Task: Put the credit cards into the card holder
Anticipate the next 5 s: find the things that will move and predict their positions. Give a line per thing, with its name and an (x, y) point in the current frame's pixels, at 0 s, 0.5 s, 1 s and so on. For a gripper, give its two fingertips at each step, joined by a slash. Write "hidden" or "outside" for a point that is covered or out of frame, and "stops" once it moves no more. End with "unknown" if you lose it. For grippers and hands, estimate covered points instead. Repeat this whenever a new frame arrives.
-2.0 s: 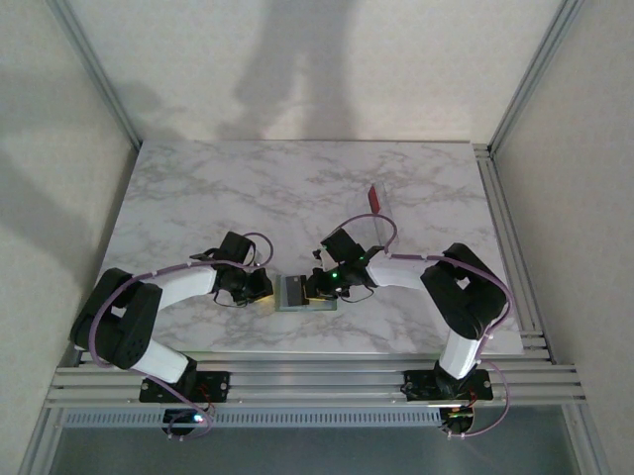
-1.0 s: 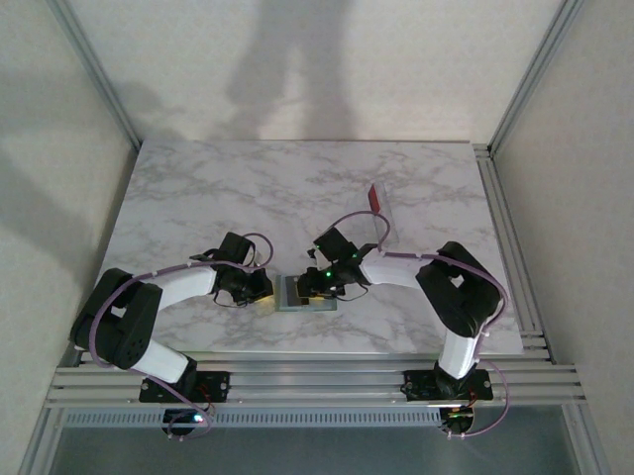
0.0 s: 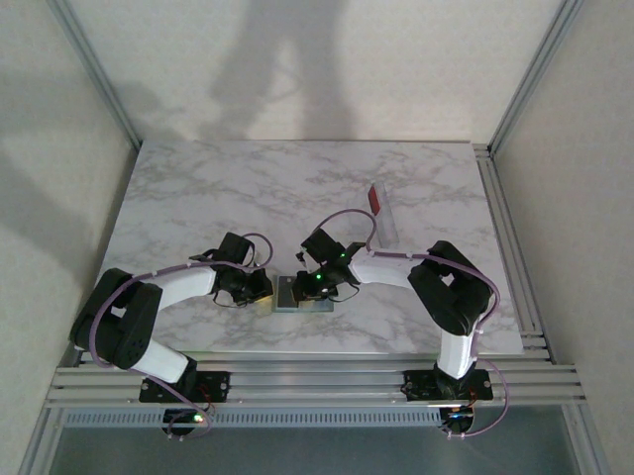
black credit card: (288, 292) (287, 293) (288, 294) (289, 294) (289, 294) (290, 294) (291, 294) (299, 293) (314, 291) (325, 290) (325, 290)
robot's left gripper: (270, 295)/(272, 294) (270, 295)/(271, 294) (268, 295)/(274, 292) (274, 297)/(283, 293) (275, 295)/(284, 291) (278, 297)/(285, 294) (283, 297)/(289, 294) (291, 295)/(299, 291) (302, 291)/(311, 287) (326, 285)/(336, 282) (302, 275)/(312, 271)
robot's right gripper: (296, 299)/(300, 299) (288, 301)/(299, 301) (300, 290)/(316, 289) (314, 299)/(327, 299) (310, 299)/(320, 299) (309, 298)/(319, 299) (307, 298)/(317, 299) (310, 296)/(322, 297) (328, 283)/(344, 287) (359, 272)/(374, 279) (369, 239)/(392, 242)

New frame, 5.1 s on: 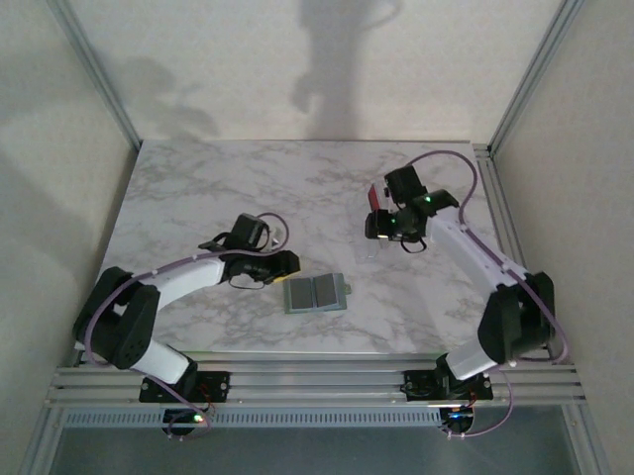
red credit card: (373, 200) (373, 200) (373, 200) hidden hidden hidden hidden hidden (353, 251) (338, 274) (327, 290)
clear plastic card stand: (372, 223) (372, 223) (374, 223) (379, 223) (384, 224) (389, 224) (394, 225) stops
robot's left gripper: (289, 274)/(300, 269) (252, 279)/(270, 271) (248, 286)/(267, 278) (248, 287)/(267, 280) (249, 289)/(267, 282) (249, 289)/(267, 283) (249, 290)/(267, 283) (253, 288)/(270, 282) (269, 277)/(284, 270) (282, 286)/(294, 280) (282, 293)/(290, 289)
robot's right gripper: (373, 232)/(396, 234) (371, 207)/(397, 203) (380, 201)/(402, 194) (390, 199)/(405, 194) (395, 198)/(402, 195) (397, 197)/(400, 196) (397, 198)/(397, 197) (398, 187)/(398, 187) (379, 216)/(379, 216) (340, 278)/(340, 278) (332, 289)/(332, 289)

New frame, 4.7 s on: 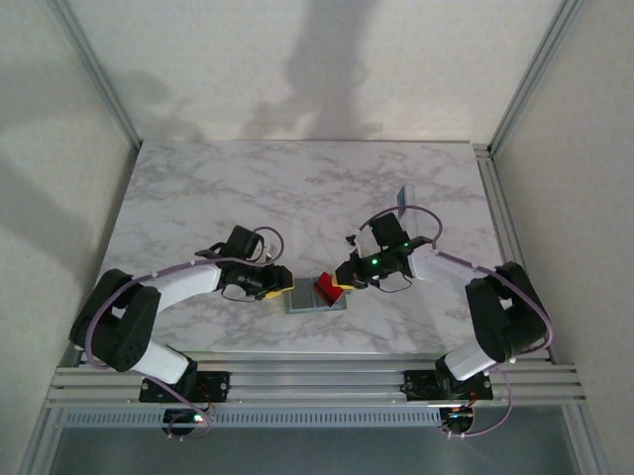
red credit card: (328, 289) (327, 291) (325, 293) (324, 292) (323, 290) (318, 291) (311, 293) (310, 294) (307, 294) (303, 295) (301, 295)
robot's right gripper: (334, 284)/(334, 284) (330, 290)/(330, 290) (330, 290)/(330, 290) (327, 287)/(328, 288) (325, 289)/(329, 291) (322, 290)/(326, 292) (311, 296)/(318, 298) (317, 294)/(326, 295) (311, 287)/(321, 288) (306, 286)/(310, 287) (306, 287)/(314, 287)

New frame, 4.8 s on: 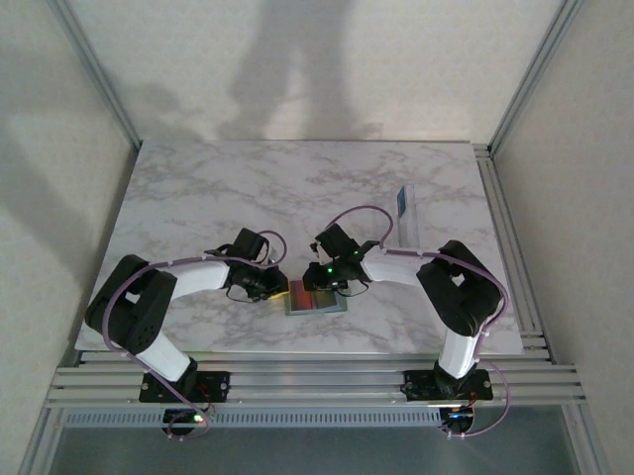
blue credit card: (401, 201) hidden (401, 201) (401, 201) (406, 202) (411, 202) (413, 202) hidden hidden hidden (362, 190)
clear plastic card stand: (395, 226) (395, 226) (395, 226) (395, 226) (398, 226) (401, 226) (403, 226) (408, 226) stops
robot's left gripper: (284, 291)/(287, 290) (273, 280)/(282, 275) (259, 248)/(277, 240) (256, 243)/(274, 236) (257, 249)/(275, 242) (259, 254)/(276, 247) (261, 256)/(278, 249) (262, 257)/(278, 251) (268, 261)/(283, 256) (280, 234)/(293, 227) (298, 219)/(308, 210)
robot's right gripper: (306, 288)/(311, 288) (323, 264)/(335, 264) (379, 190)/(413, 196) (395, 195)/(429, 194) (407, 201)/(433, 197) (414, 199)/(431, 196) (418, 198)/(425, 197) (418, 197)/(419, 197) (415, 197)/(415, 197) (414, 178)/(414, 178) (371, 190)/(371, 190)

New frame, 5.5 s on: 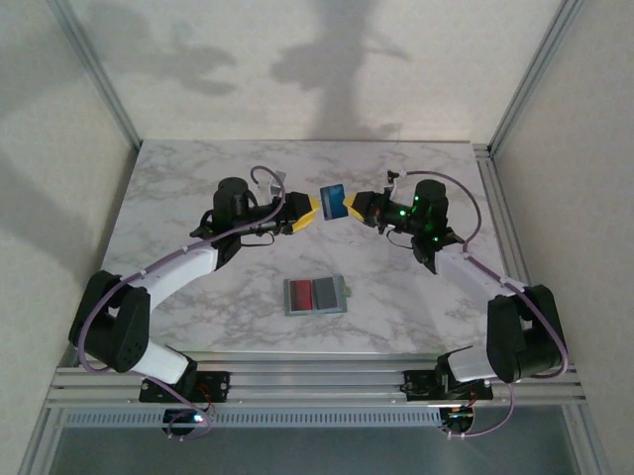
blue credit card: (334, 202) (321, 205) (315, 233) (301, 278) (298, 298) (303, 300) (306, 300) (307, 299) (308, 296) (310, 293) (312, 291)
robot's left gripper: (314, 216)/(319, 207) (318, 210)/(318, 210) (312, 236)/(312, 236) (292, 296)/(292, 296) (295, 300)/(295, 300) (300, 300)/(300, 300) (301, 301)/(301, 301) (303, 299)/(303, 299) (305, 299)/(305, 299) (307, 294)/(307, 294) (309, 293)/(309, 293)
robot's right gripper: (345, 202)/(345, 202) (333, 207)/(333, 207) (332, 224)/(340, 231) (325, 283)/(340, 287) (335, 287)/(352, 290) (337, 288)/(353, 290) stops

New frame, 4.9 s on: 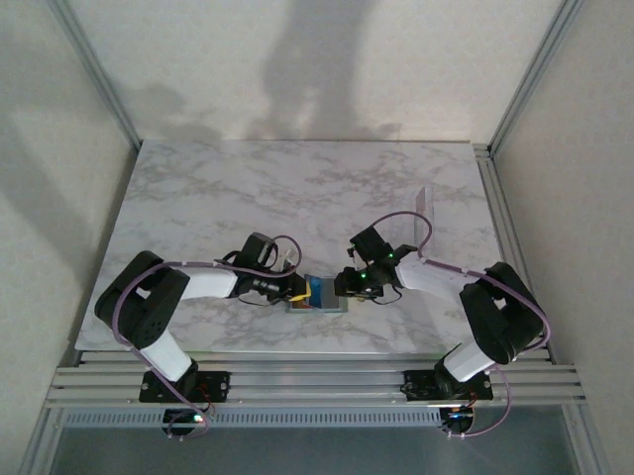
blue credit card: (312, 291) (312, 292) (311, 292) (311, 292) (313, 293) (316, 294) (318, 294) (323, 296) (327, 297) stops
robot's left gripper: (309, 293)/(309, 293) (311, 295)/(313, 293) (299, 288)/(309, 284) (284, 277)/(290, 274) (278, 284)/(282, 282) (280, 290)/(284, 288) (286, 290)/(289, 288) (288, 290)/(290, 289) (287, 294)/(289, 293) (301, 285)/(302, 285) (302, 286)/(303, 286)
robot's right gripper: (338, 292)/(351, 294) (338, 290)/(351, 292) (339, 291)/(359, 290) (321, 289)/(355, 287) (303, 288)/(337, 285) (312, 290)/(346, 290) (311, 290)/(345, 289) (310, 291)/(344, 292) (321, 295)/(355, 296) (318, 289)/(352, 291) (323, 292)/(357, 295)

